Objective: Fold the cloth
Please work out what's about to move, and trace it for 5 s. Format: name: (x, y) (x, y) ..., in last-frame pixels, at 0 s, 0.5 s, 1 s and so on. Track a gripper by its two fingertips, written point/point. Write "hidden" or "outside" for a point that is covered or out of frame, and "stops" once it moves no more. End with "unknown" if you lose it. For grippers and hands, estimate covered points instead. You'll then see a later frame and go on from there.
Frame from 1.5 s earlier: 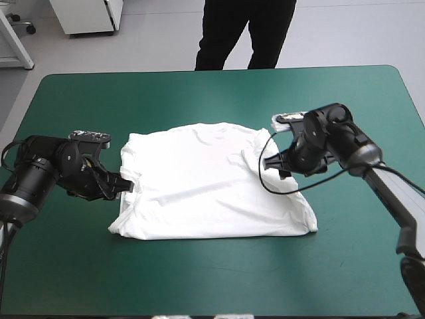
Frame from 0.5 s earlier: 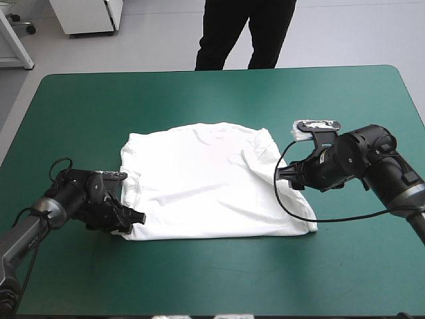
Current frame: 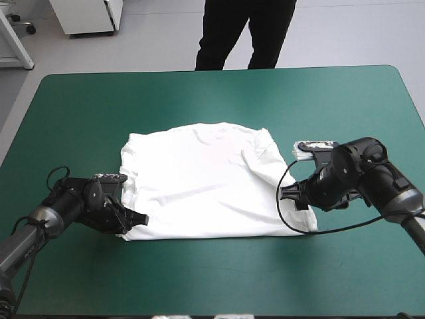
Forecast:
white cloth: (208, 185) (206, 176) (204, 167) (205, 157) (208, 147) (210, 144) (212, 145) stops
left gripper: (122, 229)/(126, 231) (119, 213)/(123, 215) (116, 197)/(120, 199) (121, 173)/(124, 175) (133, 145)/(136, 147) (135, 130)/(142, 131) (128, 122)/(142, 124) (137, 117)/(151, 120) (180, 123)/(185, 125) (207, 141)/(211, 143) (211, 146)/(214, 148)
right gripper: (301, 209)/(329, 207) (300, 198)/(318, 197) (299, 187)/(308, 187) (299, 164)/(303, 164) (299, 139)/(303, 139) (297, 130)/(306, 130) (295, 127)/(312, 127) (293, 125)/(317, 125) (295, 127)/(319, 127) (295, 127)/(319, 127) (298, 127)/(319, 132)

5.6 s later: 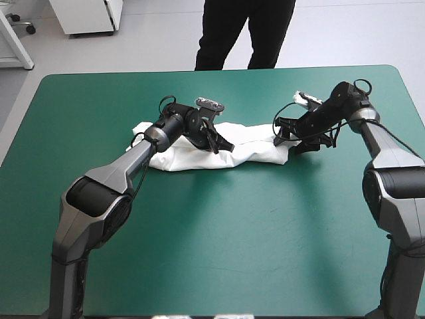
white cloth: (212, 146) (205, 146) (201, 138) (197, 138) (193, 138) (183, 140) (175, 143) (171, 143) (169, 144) (168, 145) (179, 141)
left gripper: (211, 146)/(214, 148) (211, 146)/(214, 148) (210, 146)/(214, 148) (200, 145)/(203, 146) (147, 142)/(151, 144) (98, 185)/(102, 187) (74, 219)/(79, 222) stops
right gripper: (276, 144)/(296, 152) (266, 146)/(271, 147) (250, 117)/(253, 118) (243, 118)/(246, 119) (231, 117)/(235, 118) (200, 124)/(204, 126) (169, 135)/(178, 136) (162, 133)/(182, 134) (193, 134)/(216, 134) (202, 144)/(224, 144) (213, 142)/(217, 142)

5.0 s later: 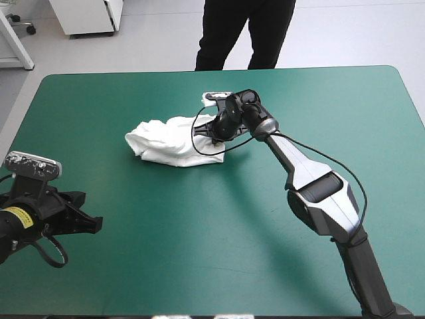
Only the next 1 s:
white cloth: (179, 141) (249, 129) (350, 151)
right gripper: (213, 142)/(216, 142) (279, 142)/(282, 143) (381, 165)/(384, 167)

